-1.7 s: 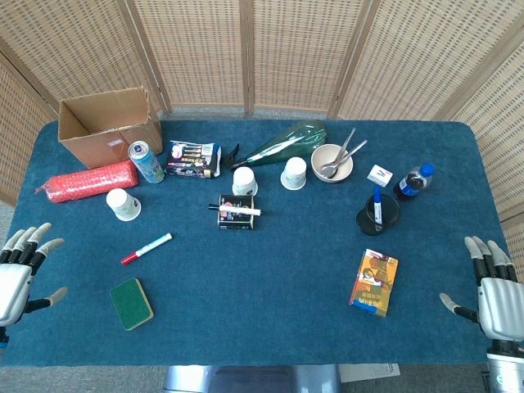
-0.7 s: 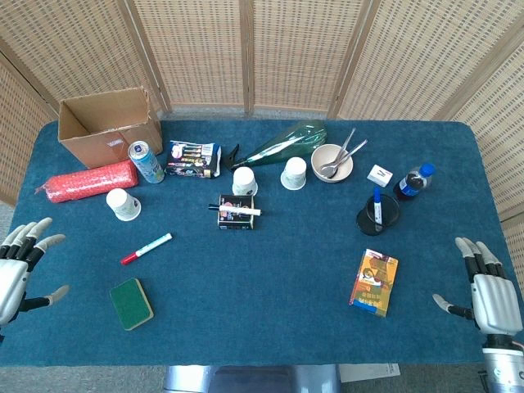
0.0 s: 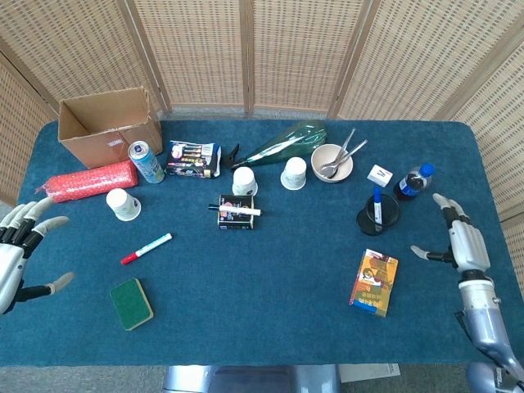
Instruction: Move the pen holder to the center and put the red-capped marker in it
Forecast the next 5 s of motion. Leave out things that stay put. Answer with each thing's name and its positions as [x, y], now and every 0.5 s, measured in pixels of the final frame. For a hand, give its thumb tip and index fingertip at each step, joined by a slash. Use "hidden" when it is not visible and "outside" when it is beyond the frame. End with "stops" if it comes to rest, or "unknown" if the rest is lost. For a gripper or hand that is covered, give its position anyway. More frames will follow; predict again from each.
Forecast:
black mesh pen holder: [377, 215] [377, 215] [377, 215] [377, 215] [378, 214] [361, 221] [328, 235] [266, 265] [231, 273] [221, 269] [222, 270]
blue-capped marker: [377, 208] [377, 208] [377, 208] [377, 208] [377, 206] [362, 214] [333, 228] [265, 259] [228, 268] [218, 264] [217, 271]
left hand: [74, 274]/[68, 219] [70, 273]/[65, 218] [66, 272]/[61, 218] [59, 271]/[52, 217] [56, 272]/[48, 217] [56, 273]/[48, 218] [56, 274]/[49, 219] [53, 273]/[44, 219] [46, 272]/[38, 218] stops
right hand: [412, 246]/[434, 195] [400, 237]/[420, 188] [387, 231]/[407, 184] [378, 232]/[397, 187] [377, 228]/[394, 190] [361, 236]/[374, 200] [333, 254]/[340, 212] [272, 285]/[267, 239] [237, 291]/[231, 247] [228, 286]/[222, 244] [247, 280]/[244, 223]

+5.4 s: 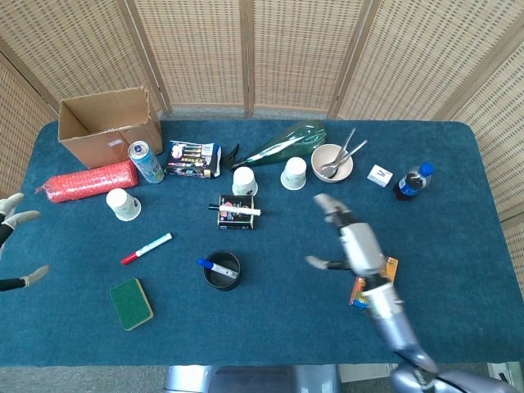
left hand: [48, 267]/[39, 213] [68, 263]/[65, 217] [90, 264]/[89, 224] [115, 268]/[115, 234] [129, 265]/[126, 237] [136, 263]/[131, 238] [142, 262]/[138, 240] [148, 261]/[144, 243] [149, 259]/[147, 247] [149, 258]/[147, 247] [150, 255]/[148, 246]
right hand: [307, 258]/[315, 197] [388, 262]/[410, 204] [434, 270]/[458, 215] [439, 279]/[465, 226] [440, 279]/[468, 225] [442, 278]/[472, 224] [444, 277]/[475, 224] [447, 276]/[480, 223] [450, 275]/[485, 223] [452, 274]/[489, 223] [455, 274]/[493, 222]

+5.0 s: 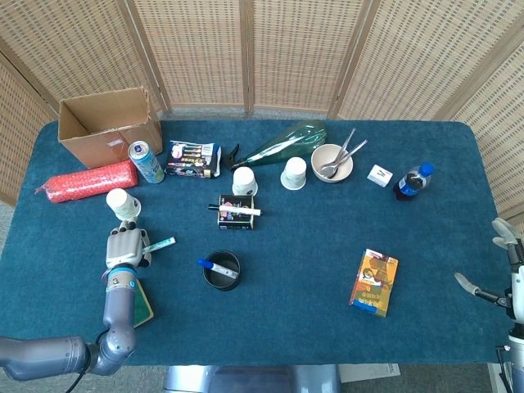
red-capped marker: [148, 250] [151, 242] [162, 229] [165, 234] [172, 228] [192, 229] [209, 235] [218, 242] [222, 251] [220, 263] [219, 265]
left hand: [150, 255]/[148, 246] [150, 246]/[151, 238] [161, 234]/[162, 223] [160, 238]/[164, 229] [165, 231]/[171, 221] [187, 234]/[196, 224] [207, 241]/[216, 232] [216, 248]/[226, 240] [219, 256]/[230, 248] [216, 248]/[242, 244] [182, 234]/[206, 212]
right hand: [455, 274]/[493, 222] [451, 275]/[487, 223] [447, 277]/[481, 223] [446, 277]/[480, 223] [445, 277]/[478, 223] [446, 276]/[481, 223] [449, 275]/[485, 222] [450, 274]/[487, 222] [450, 274]/[487, 222] [449, 275]/[485, 222] [445, 276]/[480, 223]

